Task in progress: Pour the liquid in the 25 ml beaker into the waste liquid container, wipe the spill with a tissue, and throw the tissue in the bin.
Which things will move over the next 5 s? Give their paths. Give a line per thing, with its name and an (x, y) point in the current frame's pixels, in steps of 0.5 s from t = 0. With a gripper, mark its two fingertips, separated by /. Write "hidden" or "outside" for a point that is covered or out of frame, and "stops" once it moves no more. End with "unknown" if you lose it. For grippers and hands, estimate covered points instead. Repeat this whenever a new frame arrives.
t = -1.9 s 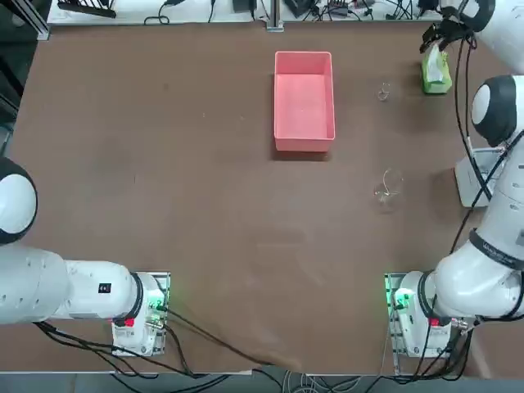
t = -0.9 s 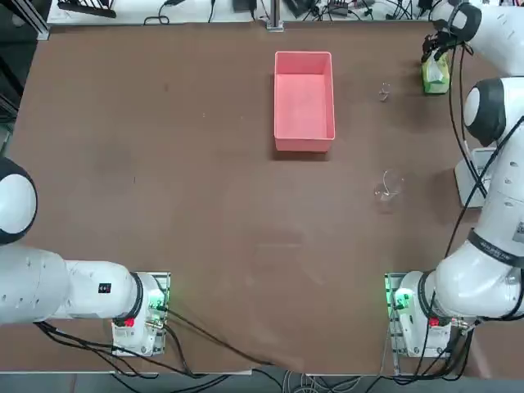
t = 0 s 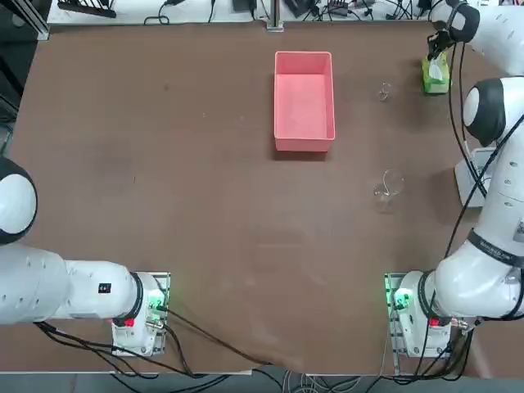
white tissue: (436, 68) (436, 68) (435, 65) (434, 61) (418, 54) (398, 50) (377, 55) (356, 61) (345, 76) (341, 82) (340, 85)
right gripper: (428, 60)/(432, 60) (430, 59)/(433, 59) (428, 53)/(431, 53) (423, 48)/(426, 48) (410, 43)/(413, 43) (395, 39)/(398, 39) (374, 45)/(377, 45) (352, 51)/(355, 52) (342, 61)/(346, 62) (339, 67)/(342, 69) (337, 71)/(339, 73)

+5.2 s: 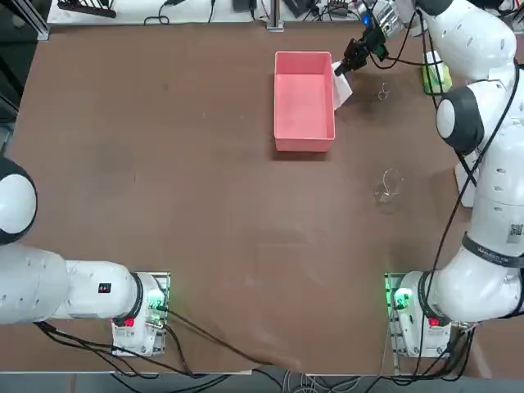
white tissue: (339, 87) (338, 89) (338, 91) (337, 93) (337, 95) (337, 98) stops
right gripper: (336, 74)/(338, 75) (335, 76)/(337, 78) (335, 79)/(337, 80) (334, 80)/(337, 82) (333, 84)/(336, 86) (333, 88)/(335, 90) (332, 91)/(335, 93) stops

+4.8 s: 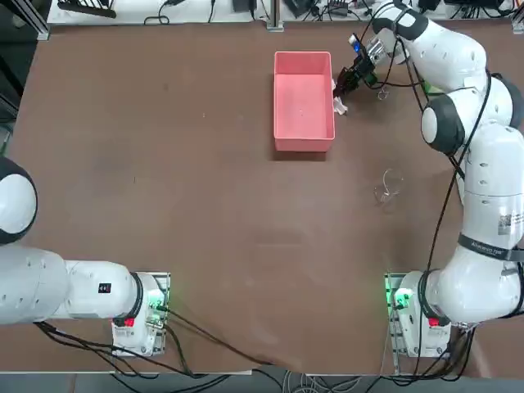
white tissue: (337, 102) (337, 102) (337, 102) (337, 102) (337, 100) (342, 93) (365, 86) (388, 79) (417, 81) (452, 96) (480, 120)
right gripper: (332, 95)/(335, 97) (332, 95)/(335, 97) (332, 96)/(335, 97) (332, 96)/(335, 97) (332, 91)/(335, 93) (338, 83)/(341, 84) (364, 74)/(367, 75) (389, 64)/(392, 66) (422, 66)/(425, 68) (461, 82)/(464, 84) (494, 104)/(497, 106)

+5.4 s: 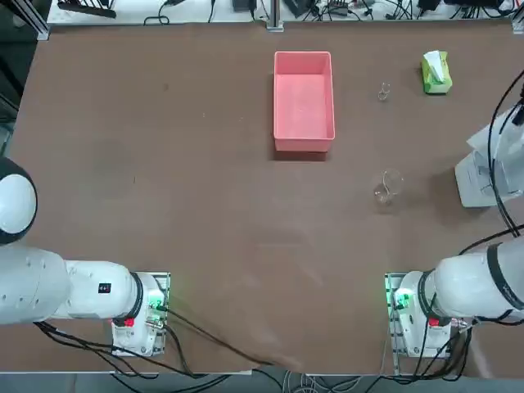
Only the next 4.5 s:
white tissue: (497, 141) (501, 157) (505, 168) (508, 172) (508, 176) (504, 180) hidden hidden hidden hidden
right gripper: (514, 123)/(518, 124) outside outside outside outside outside (500, 109)/(519, 113) (481, 71)/(504, 71) (466, 43)/(491, 41) (450, 25)/(477, 22)

